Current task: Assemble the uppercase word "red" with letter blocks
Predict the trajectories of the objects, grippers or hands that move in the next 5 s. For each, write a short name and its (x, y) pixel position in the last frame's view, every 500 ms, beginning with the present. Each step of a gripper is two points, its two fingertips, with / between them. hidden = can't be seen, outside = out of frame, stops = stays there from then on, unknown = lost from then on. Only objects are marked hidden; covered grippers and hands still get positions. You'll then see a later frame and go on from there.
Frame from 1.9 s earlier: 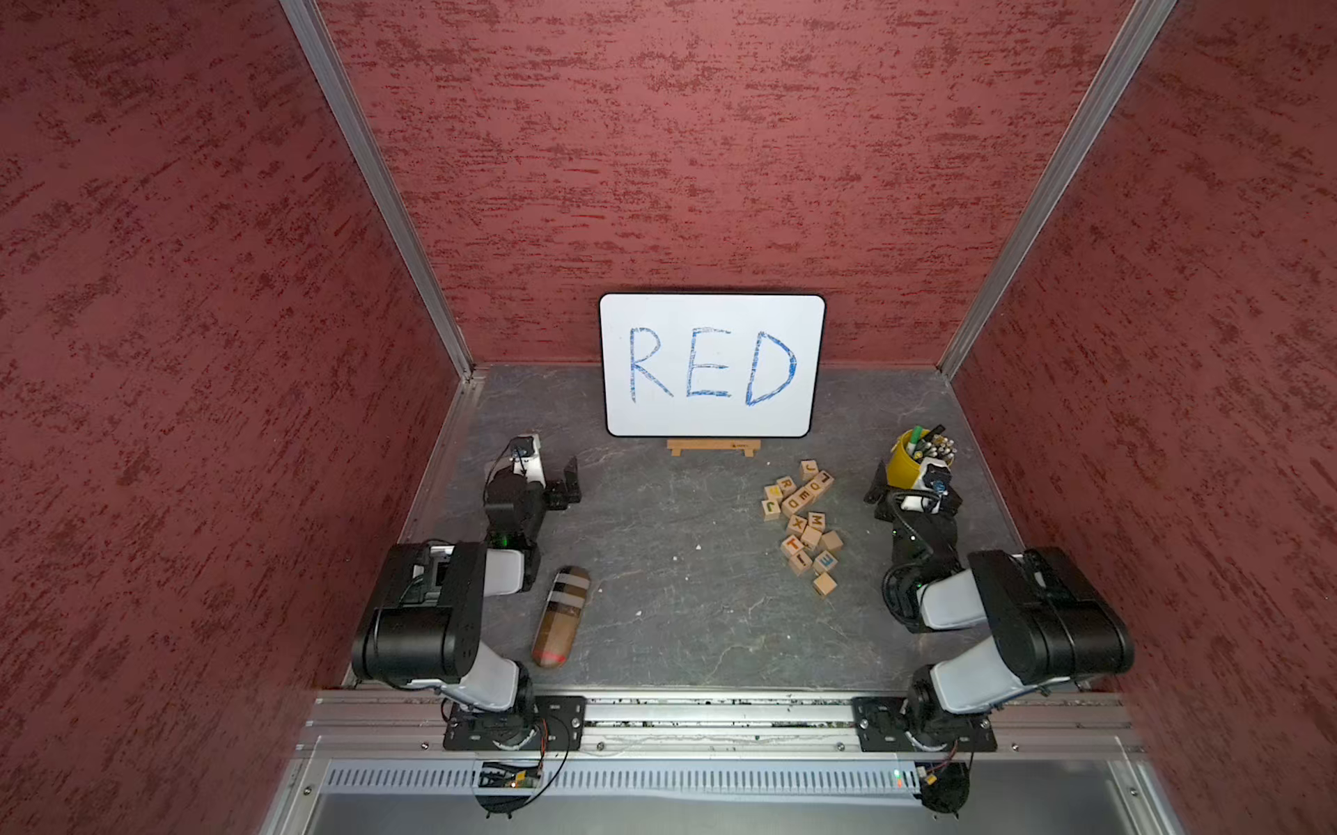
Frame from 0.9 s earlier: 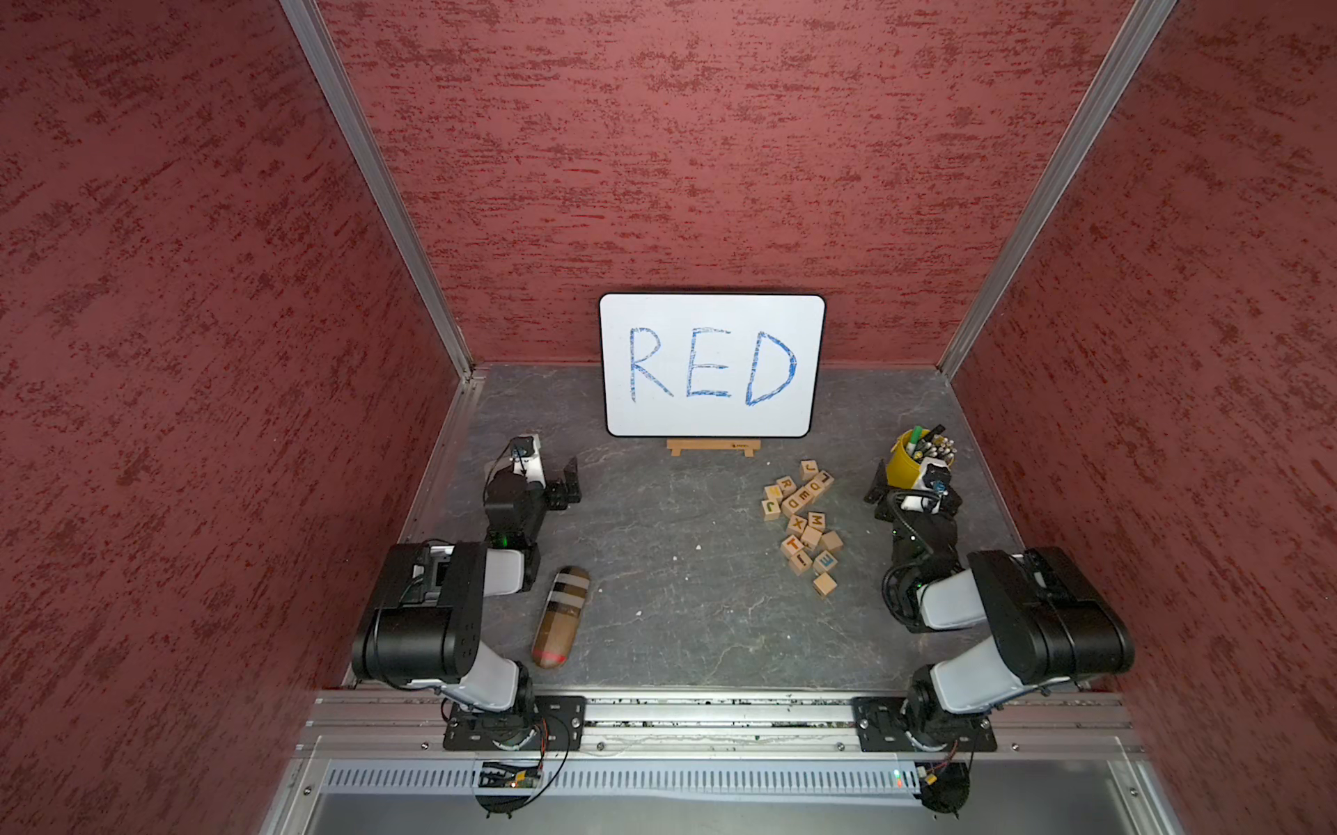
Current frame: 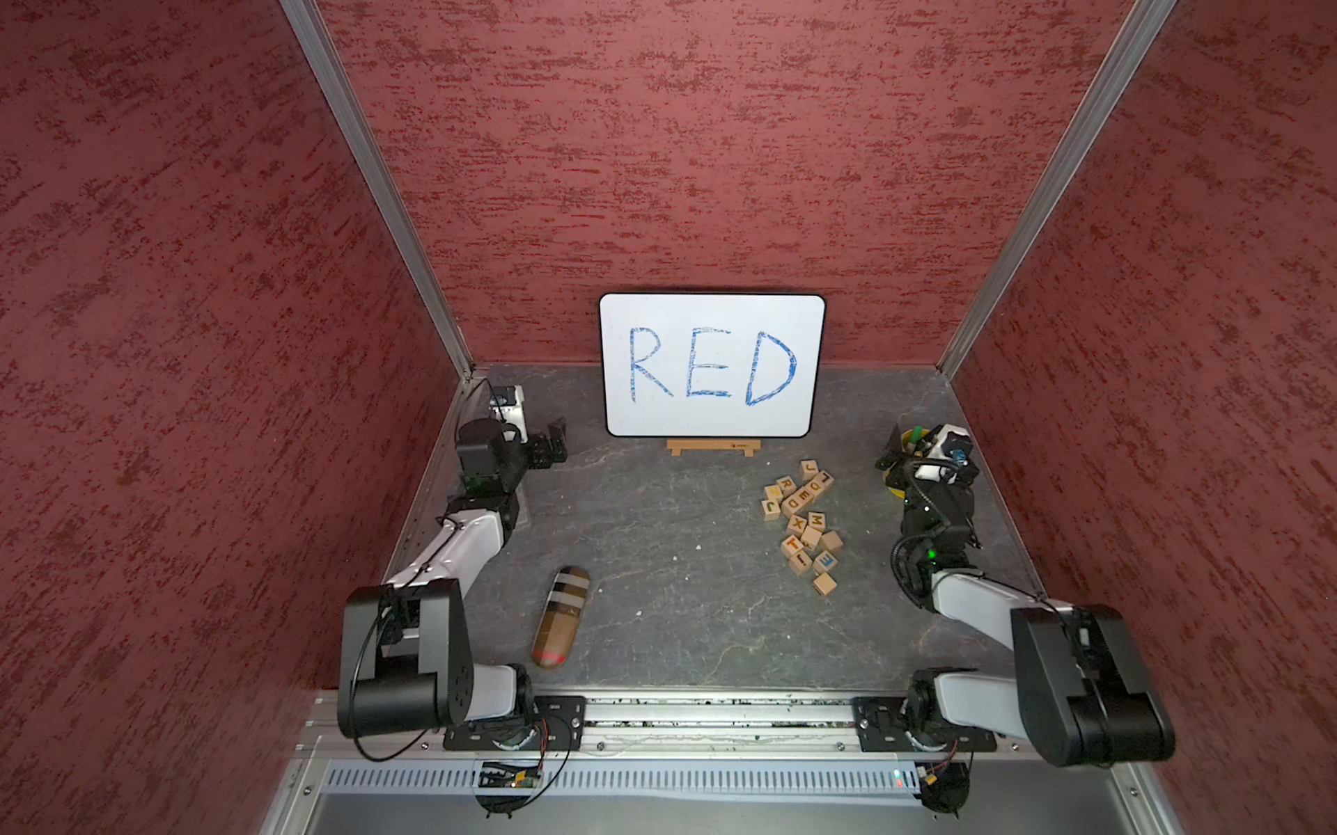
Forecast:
robot's left gripper: (515, 422)/(563, 420) (512, 437)/(565, 443) (508, 452)/(563, 460) (517, 448)/(570, 457) (508, 452)/(563, 454) (494, 452)/(551, 454) (501, 436)/(558, 443) (500, 414)/(558, 423) stops
robot's right gripper: (899, 428)/(953, 444) (898, 428)/(937, 447) (858, 452)/(895, 468) (834, 479)/(874, 492) (821, 470)/(859, 479) (803, 485)/(832, 488) (798, 490)/(825, 493) (804, 498)/(833, 500) (807, 502)/(834, 505) (801, 489)/(828, 492) (798, 480)/(823, 483)

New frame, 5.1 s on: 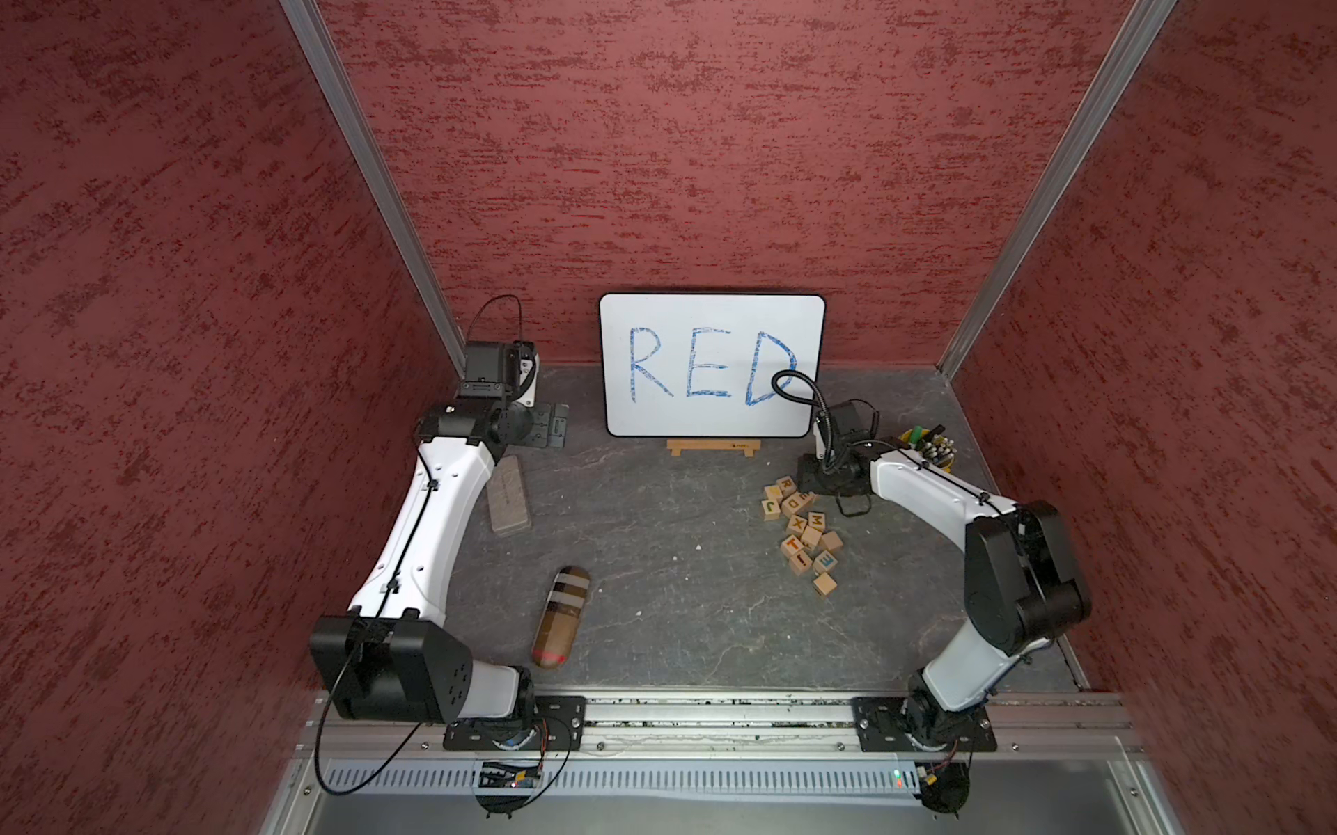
robot's left gripper: (501, 416)/(558, 423) (507, 414)/(564, 422) (508, 418)/(566, 428) (510, 423)/(568, 434) (510, 424)/(568, 435) (511, 423)/(569, 436) (511, 422)/(569, 435) (514, 421)/(572, 434) (514, 416)/(572, 430) (514, 405)/(572, 420) (467, 416)/(528, 418)
robot's right gripper: (798, 479)/(823, 482) (801, 466)/(818, 467) (783, 475)/(803, 476) (779, 486)/(799, 486) (780, 481)/(799, 480) (782, 483)/(801, 482) (783, 486)/(801, 485) (783, 487)/(797, 485) (783, 482)/(797, 481) (763, 454)/(777, 451) (690, 483)/(704, 477)

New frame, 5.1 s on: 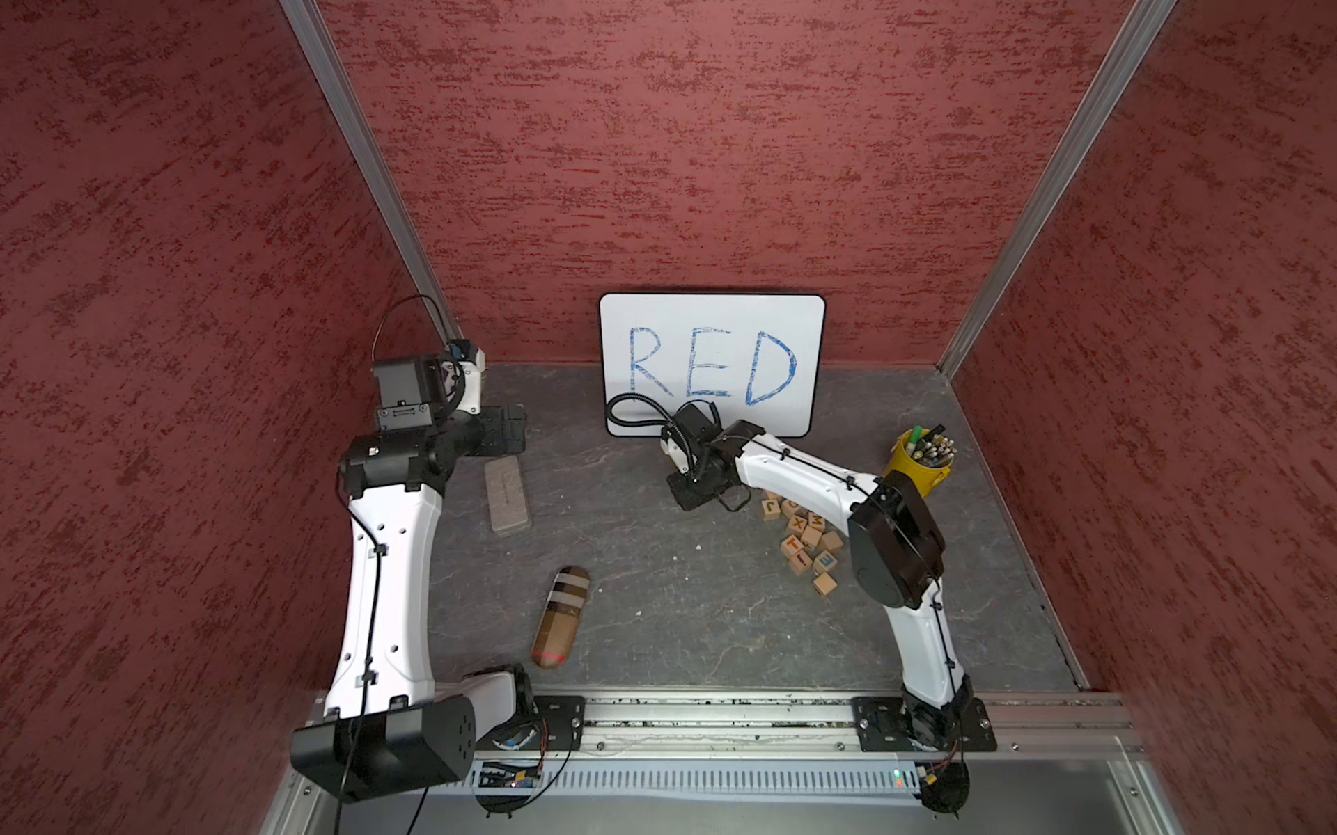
robot's left gripper: (463, 418)/(524, 419) (468, 420)/(530, 423) (470, 421)/(531, 424) (472, 420)/(532, 425) (472, 418)/(533, 425) (552, 432)/(599, 458) (629, 489)/(657, 521) (651, 499)/(672, 533) (647, 495)/(667, 522) stops
robot's right gripper: (679, 500)/(692, 494) (663, 513)/(675, 505) (648, 514)/(659, 505) (648, 520)/(661, 510) (646, 519)/(665, 504) (677, 455)/(700, 446) (765, 445)/(789, 443) (772, 447)/(795, 447) stops

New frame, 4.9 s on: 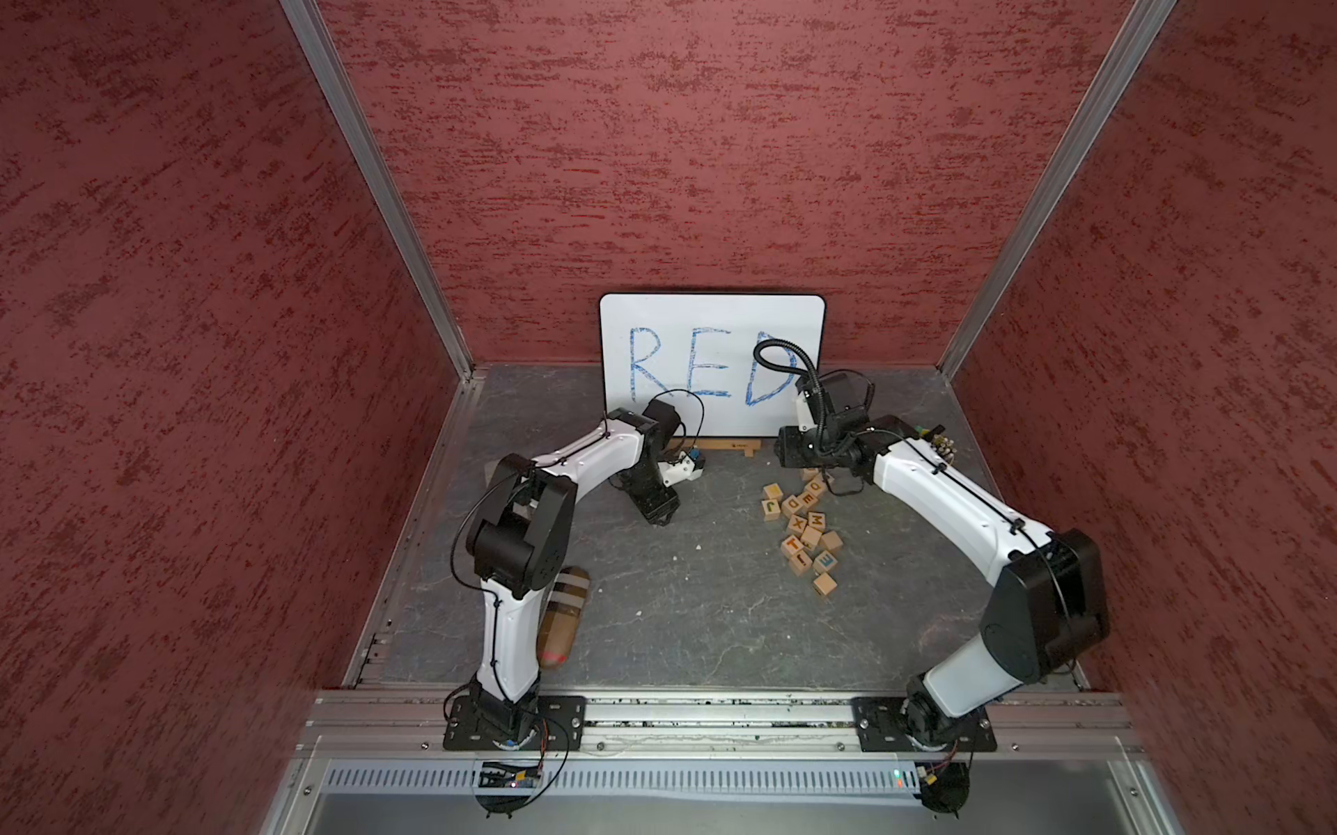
robot's left gripper: (650, 504)/(665, 523) (651, 512)/(662, 527) (651, 515)/(659, 525) (631, 508)/(643, 514) (612, 505)/(625, 509) (608, 508)/(622, 510) (608, 511)/(622, 513) (600, 509)/(629, 515) (599, 475)/(638, 490) (620, 423)/(659, 447) (637, 424)/(674, 448)
robot's right gripper: (775, 449)/(797, 448) (777, 452)/(798, 451) (777, 451)/(798, 451) (776, 451)/(796, 451) (774, 451)/(794, 450) (774, 451)/(793, 450) (775, 457)/(795, 456) (776, 457)/(797, 456) (779, 461)/(798, 460) (796, 480)/(816, 482) (804, 497)/(824, 503)

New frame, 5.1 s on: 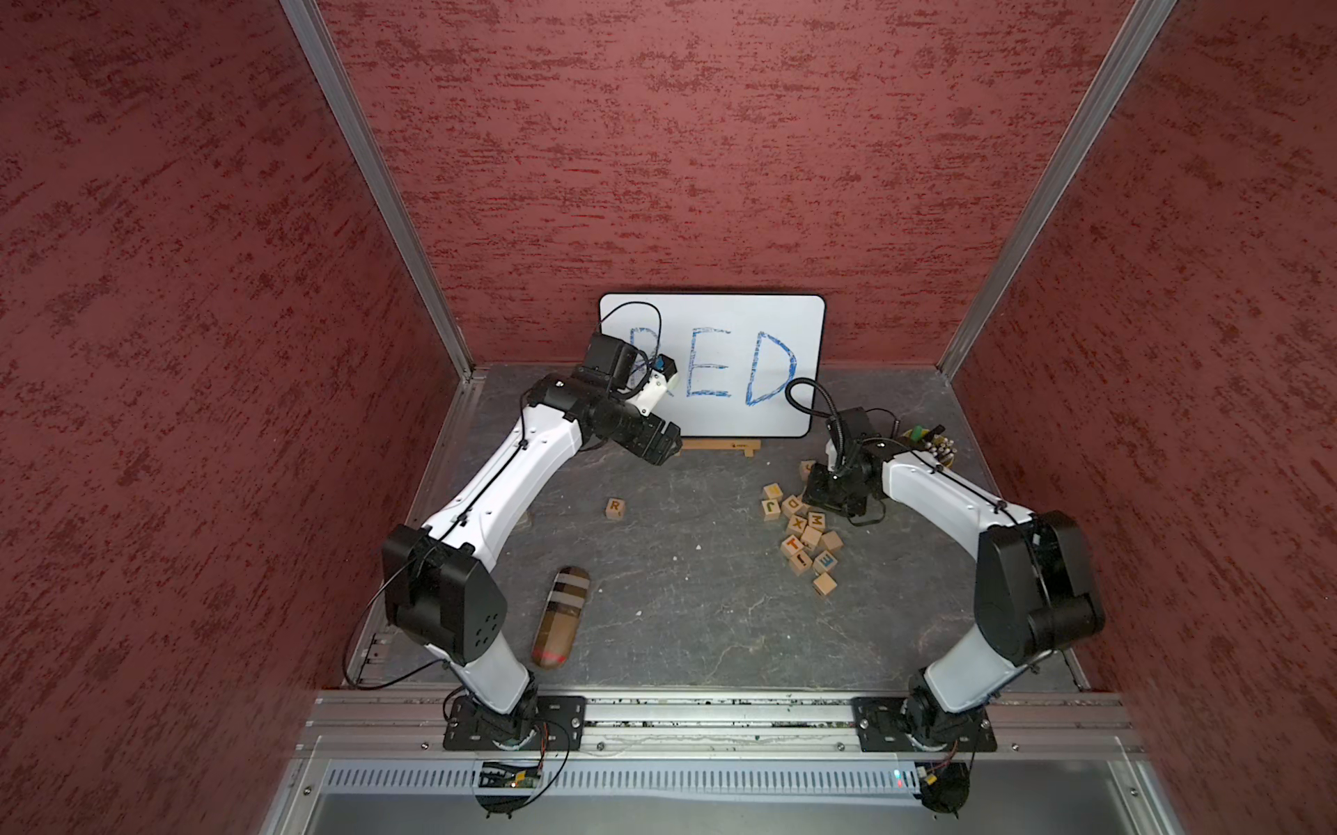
wooden letter block E: (804, 497) (804, 497) (804, 497) (804, 497) (804, 497) (804, 501) (804, 503) (804, 502) (806, 489) (781, 470) (717, 474)
robot's left gripper: (642, 424)/(679, 447) (656, 419)/(692, 444) (664, 411)/(700, 437) (673, 415)/(708, 444) (675, 415)/(709, 445) (676, 416)/(710, 446) (678, 418)/(712, 448) (678, 418)/(712, 448) (660, 406)/(697, 431) (645, 389)/(685, 414) (589, 394)/(634, 410)
robot's right gripper: (803, 500)/(823, 507) (804, 504)/(823, 513) (805, 486)/(822, 496) (804, 494)/(821, 504) (802, 491)/(818, 499) (797, 495)/(817, 505) (799, 498)/(815, 505) (801, 498)/(815, 504) (803, 483)/(817, 488) (776, 455)/(792, 459) (708, 473)/(724, 474)

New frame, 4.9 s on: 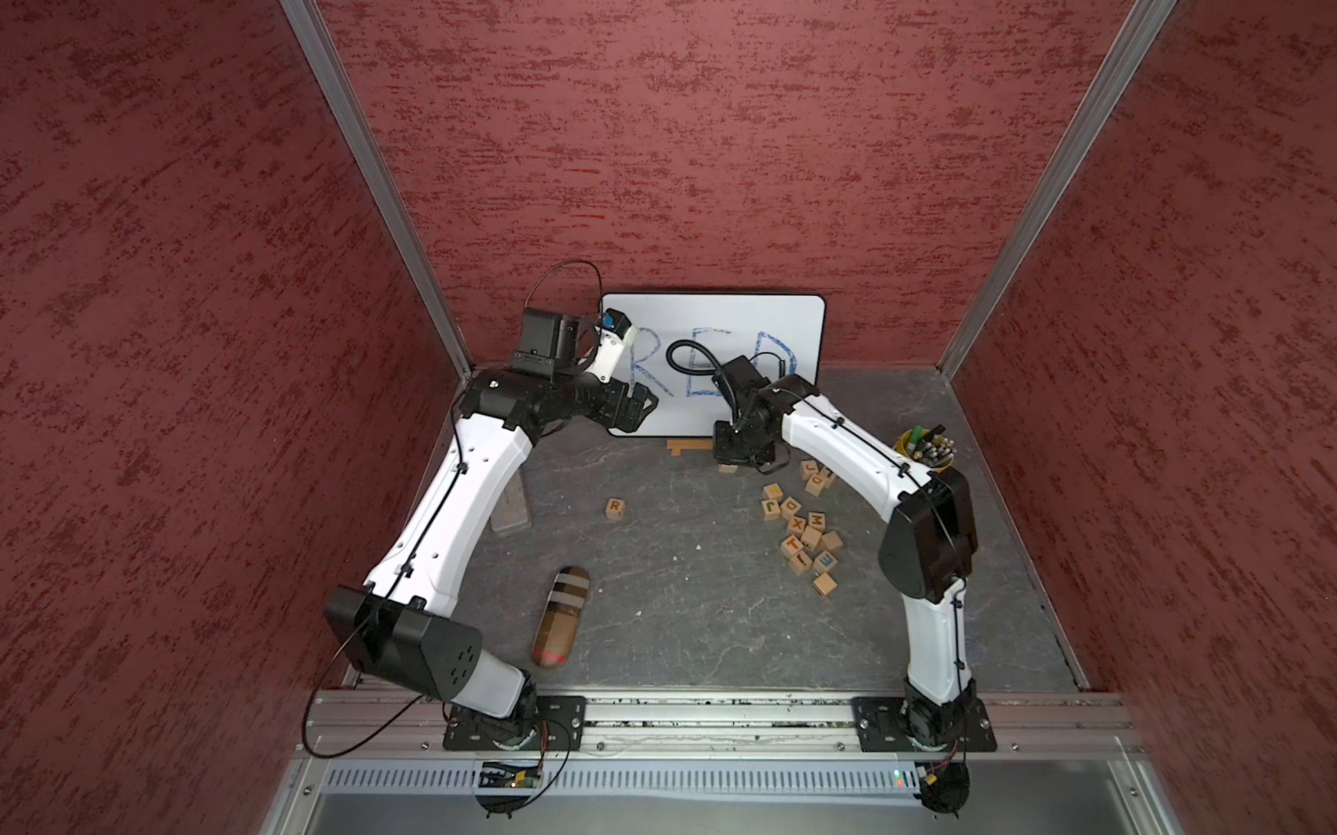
wooden letter block E: (727, 466) (689, 497) (675, 516) (664, 509) (666, 514) (666, 516) (665, 512) (664, 511) (664, 511) (664, 511) (653, 515)
robot's left gripper: (609, 383)/(653, 403) (535, 422)/(583, 428) (533, 432)/(580, 438) (544, 429)/(590, 439) stops
robot's right gripper: (721, 459)/(737, 460) (681, 492)/(697, 492) (668, 511)/(684, 510) (659, 503)/(674, 502) (661, 509)/(677, 508) (659, 510)/(679, 509) (656, 493)/(674, 492) (695, 494)/(703, 493) (692, 500)/(699, 500) (682, 517)/(689, 516) (663, 517)/(670, 516)

